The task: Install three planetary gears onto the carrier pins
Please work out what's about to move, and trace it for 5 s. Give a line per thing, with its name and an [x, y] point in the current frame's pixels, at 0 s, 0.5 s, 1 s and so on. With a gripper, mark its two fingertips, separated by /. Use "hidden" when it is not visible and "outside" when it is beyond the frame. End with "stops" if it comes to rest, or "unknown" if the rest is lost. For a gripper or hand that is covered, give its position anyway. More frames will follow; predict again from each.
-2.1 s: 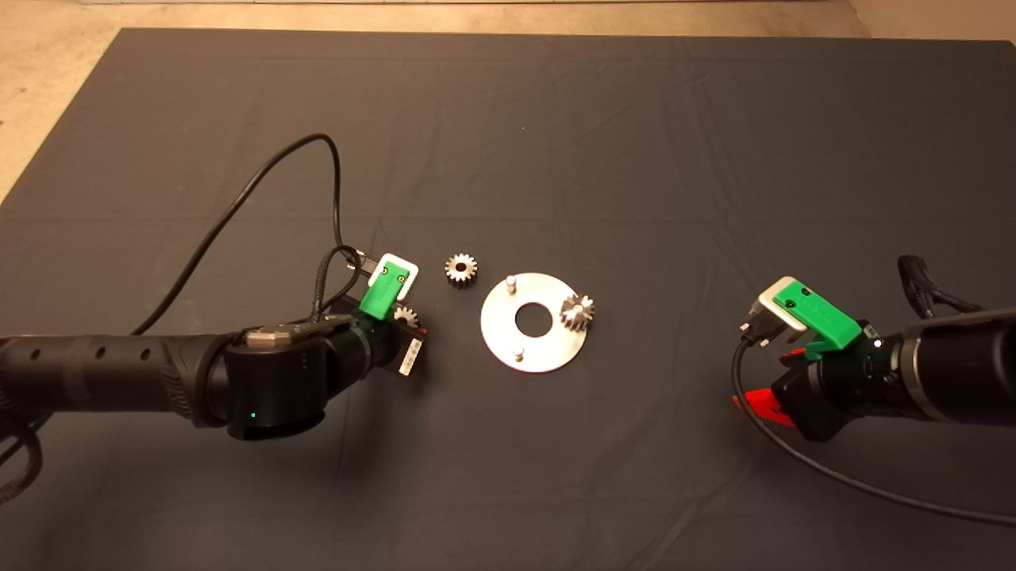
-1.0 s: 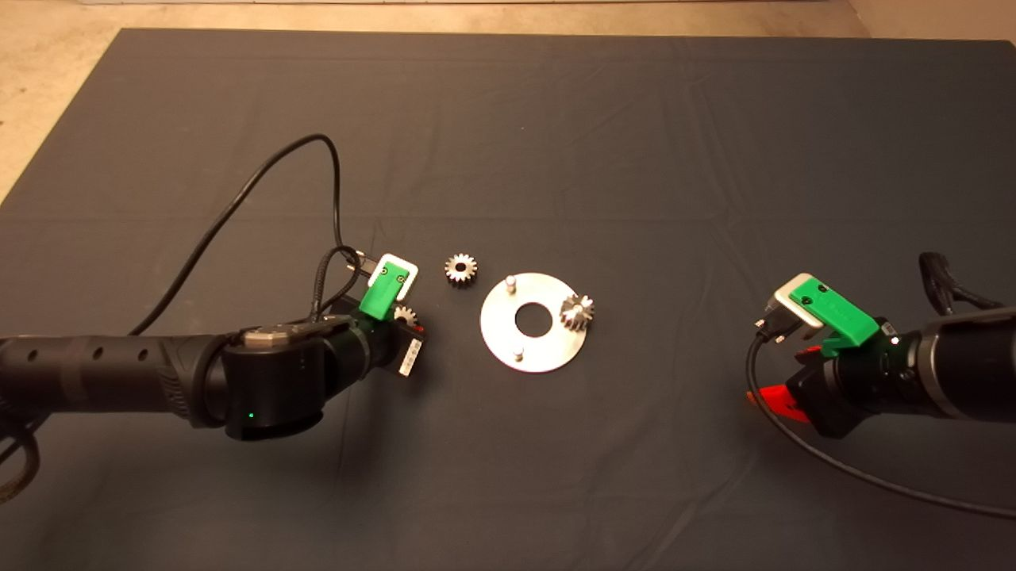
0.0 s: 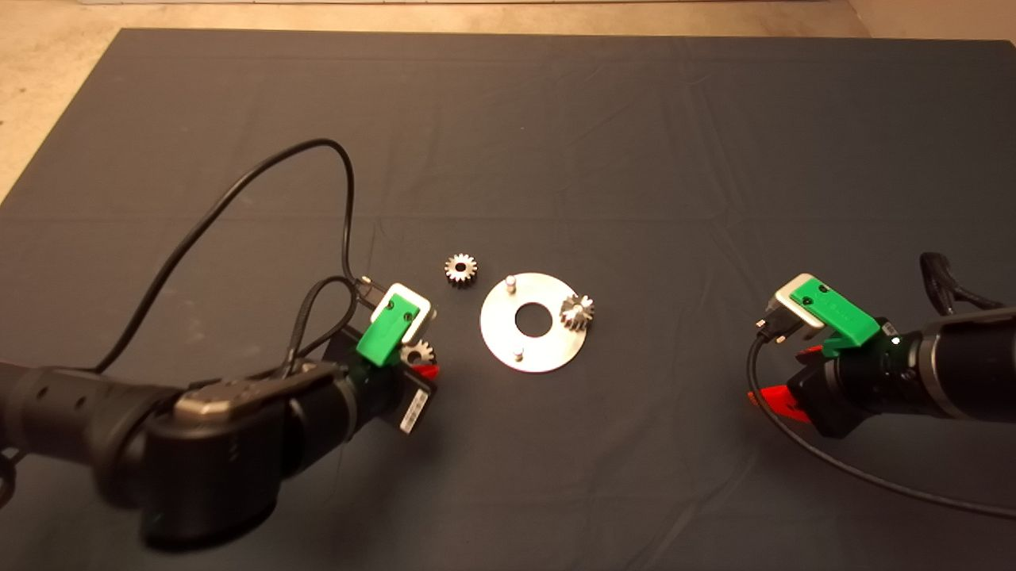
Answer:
small silver gear: [417, 355] [479, 382] [521, 374] [519, 361] [515, 350] stops
robot's left gripper: [410, 356]/[426, 367] [480, 379]/[496, 393] [510, 366]/[526, 379] [512, 353]/[527, 365] [507, 343]/[522, 354] [506, 335]/[521, 346] stops

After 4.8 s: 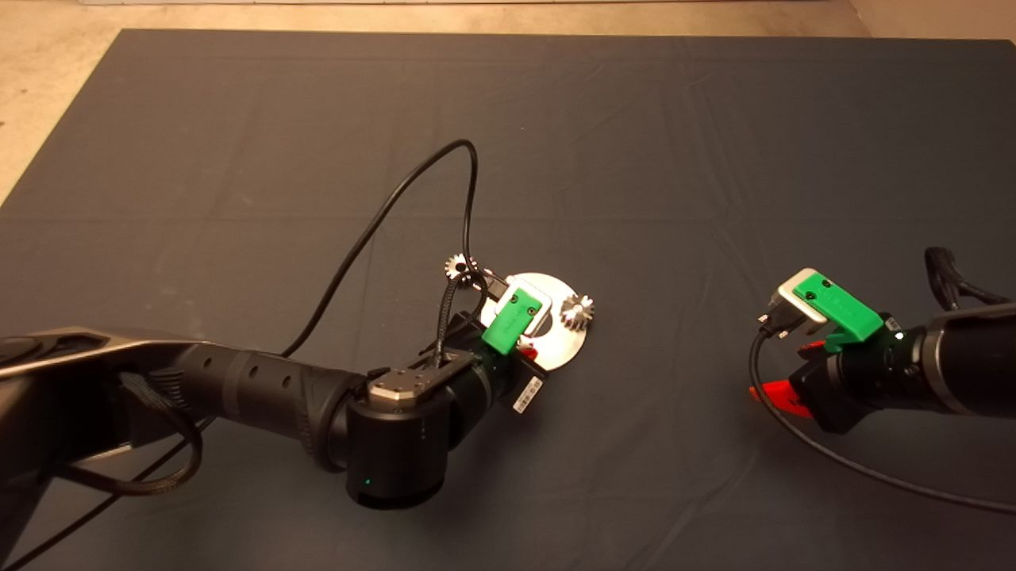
robot's left gripper: [511, 335]/[526, 345] [512, 336]/[526, 346] [519, 341]/[533, 351] [531, 346]/[545, 356] [530, 345]/[543, 356] [533, 342]/[546, 354] [532, 348]/[545, 360] [523, 350]/[535, 363] [515, 349]/[528, 362] [515, 346]/[527, 358] [517, 340]/[529, 352]

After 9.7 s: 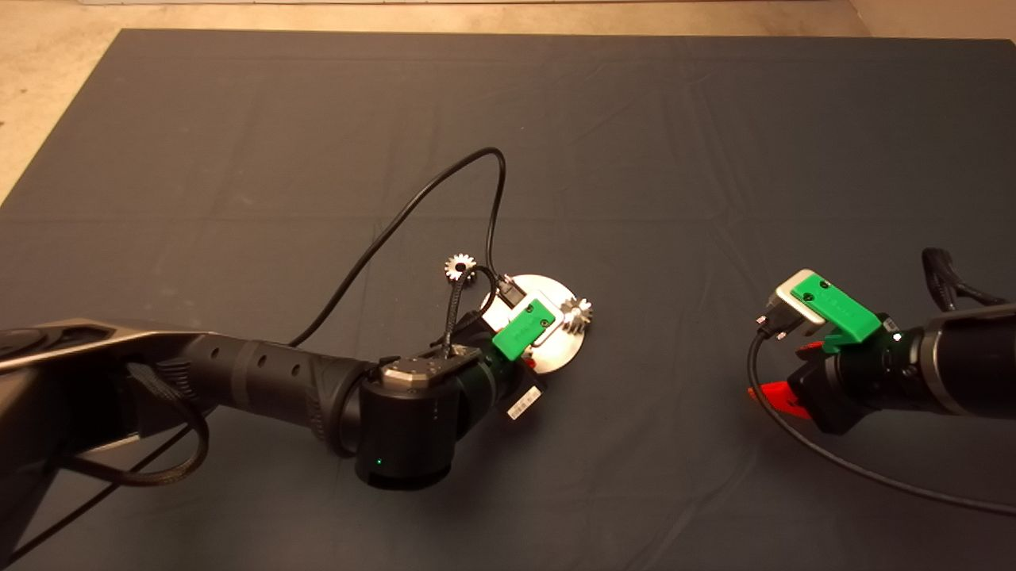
robot's left gripper: [513, 343]/[525, 354] [513, 343]/[525, 354] [511, 341]/[527, 356] [510, 340]/[528, 358] [508, 338]/[529, 358] [511, 342]/[532, 363] [515, 341]/[537, 363] [403, 304]/[428, 325] [335, 285]/[367, 305] [369, 292]/[403, 311] [402, 288]/[434, 306]
robot's right gripper: [756, 388]/[798, 356] [756, 388]/[798, 356] [756, 388]/[798, 356] [756, 388]/[798, 356] [755, 388]/[797, 356] [755, 388]/[797, 357] [753, 397]/[793, 364] [752, 410]/[790, 376] stops

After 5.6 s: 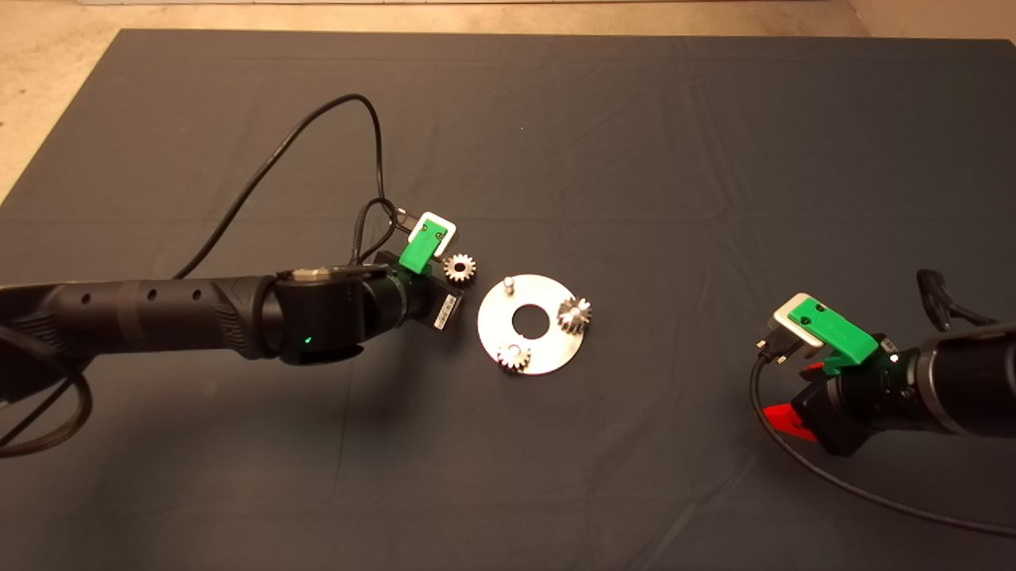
small silver gear: [460, 270] [460, 270] [462, 268] [464, 266] [465, 265] [464, 265] [462, 267] [450, 264] [459, 263] [478, 280] [498, 275]
robot's left gripper: [425, 275]/[455, 290] [439, 269]/[469, 284] [452, 266]/[481, 280] [453, 266]/[477, 278] [455, 267]/[475, 277] [456, 267]/[473, 276] [454, 272]/[469, 281] [444, 276]/[458, 285] [457, 273]/[470, 282] [476, 284]/[489, 293] [490, 275]/[503, 284]

